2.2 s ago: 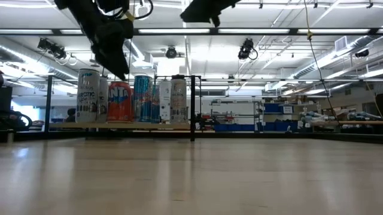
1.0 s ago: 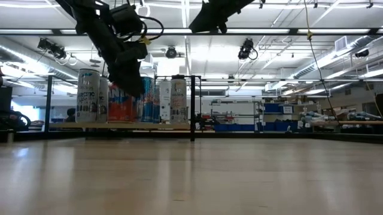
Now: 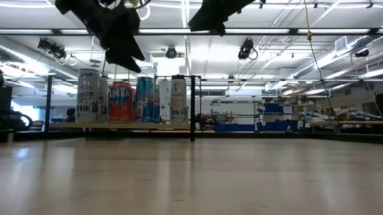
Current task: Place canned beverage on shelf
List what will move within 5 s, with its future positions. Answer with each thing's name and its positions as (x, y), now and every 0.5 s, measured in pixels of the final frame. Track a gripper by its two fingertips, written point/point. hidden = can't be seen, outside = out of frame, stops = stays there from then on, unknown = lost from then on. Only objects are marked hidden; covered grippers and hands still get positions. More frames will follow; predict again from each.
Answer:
robot's left gripper: (140, 72)/(144, 61) (135, 57)/(132, 35) (117, 50)/(110, 19) (88, 9)/outside (102, 3)/outside (109, 4)/outside (119, 13)/outside (127, 23)/outside (64, 10)/outside outside outside
robot's right gripper: (188, 26)/(190, 30) (189, 16)/(190, 22) (199, 8)/(199, 16) (203, 1)/(203, 9) outside/(195, 2) outside outside/(191, 9) outside/(192, 10) outside/(195, 13) outside/(195, 12) outside/(195, 11)

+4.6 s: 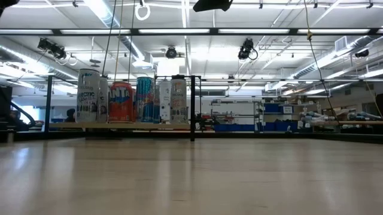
white and yellow Celsius can: hidden hidden hidden hidden hidden (16, 78) (78, 88) (123, 97) (143, 97) (147, 97) (153, 99)
robot's left gripper: outside outside outside outside outside (30, 89)/outside (91, 101)/(79, 103) (129, 105)/(126, 114) (139, 112)/(131, 116) (129, 115)/(121, 121) (134, 113)/(128, 118)
robot's right gripper: outside/(195, 11) outside/(195, 11) outside/(195, 11) outside/(195, 11) outside/(195, 11) outside/(195, 11) outside/(195, 11) outside/(194, 11) outside/(194, 10) (214, 13)/(190, 26) (201, 15)/(178, 26)

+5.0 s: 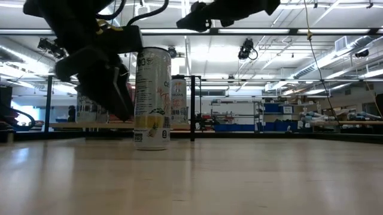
white and yellow Celsius can: (153, 99) (165, 101) (176, 103) (177, 102) (180, 103) (184, 103) (185, 103) (185, 102) (191, 103) (193, 103) (195, 105)
robot's left gripper: (134, 113)/(128, 118) (150, 108)/(149, 112) (165, 107)/(165, 108) (171, 90)/(171, 86) (180, 98)/(183, 96) (195, 89)/(198, 83) (188, 81)/(190, 73) (187, 92)/(190, 85) (186, 115)/(190, 113) (192, 112)/(197, 109) (193, 112)/(200, 108)
robot's right gripper: (201, 15)/(178, 26) (199, 33)/(183, 44) (199, 34)/(183, 43) (200, 40)/(183, 48) (203, 46)/(186, 55) (205, 48)/(188, 57) (203, 45)/(186, 54) (202, 47)/(185, 56) (203, 47)/(186, 56) (204, 47)/(187, 56) (207, 28)/(194, 36)

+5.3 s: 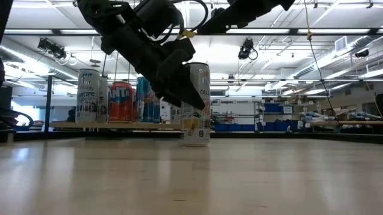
white and yellow Celsius can: (196, 105) (202, 89) (206, 75) (207, 70) (208, 67) (211, 71) (199, 69) (178, 47) (178, 57) (176, 72) (175, 90)
robot's left gripper: (196, 110)/(203, 106) (204, 96)/(206, 91) (213, 74)/(211, 62) (212, 77)/(210, 67) (212, 77)/(210, 67) (210, 80)/(208, 68) (183, 55)/(180, 41) (168, 6)/outside (155, 5)/outside (150, 10)/outside (148, 12)/outside
robot's right gripper: (211, 24)/(198, 33) (213, 34)/(202, 43) (222, 17)/(205, 36) (213, 27)/(199, 44) (211, 30)/(199, 44) (210, 33)/(201, 45) (200, 40)/(196, 47) (182, 26)/(185, 30) (184, 34)/(188, 37) (174, 55)/(178, 59) (170, 72)/(173, 75)

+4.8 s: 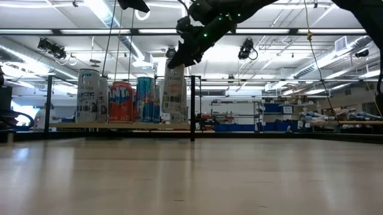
white and yellow Celsius can: (174, 86) (178, 97) stops
robot's left gripper: (148, 12)/outside (148, 12)/outside (148, 12)/outside (148, 12)/outside (128, 19)/(122, 1) (107, 30)/(96, 8) (101, 55)/(77, 37) (85, 68)/(43, 52) (80, 91)/(37, 80) (85, 98)/(50, 86) (88, 99)/(56, 87)
robot's right gripper: (169, 66)/(172, 69) (171, 77)/(174, 79) (171, 75)/(175, 79) (168, 65)/(172, 70) (187, 4)/(187, 19) outside (263, 2)/(251, 18) (280, 43)/(266, 54) (289, 54)/(272, 66) (293, 76)/(277, 87) (295, 79)/(278, 89)

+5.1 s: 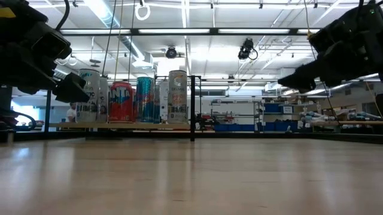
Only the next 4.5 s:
robot's left gripper: (87, 99)/(56, 87) (99, 74)/(74, 59) (103, 49)/(84, 31) (102, 44)/(84, 25) stops
robot's right gripper: (294, 75)/(278, 86) (291, 31)/(279, 45) (302, 7)/(290, 24) outside/(302, 8) stops

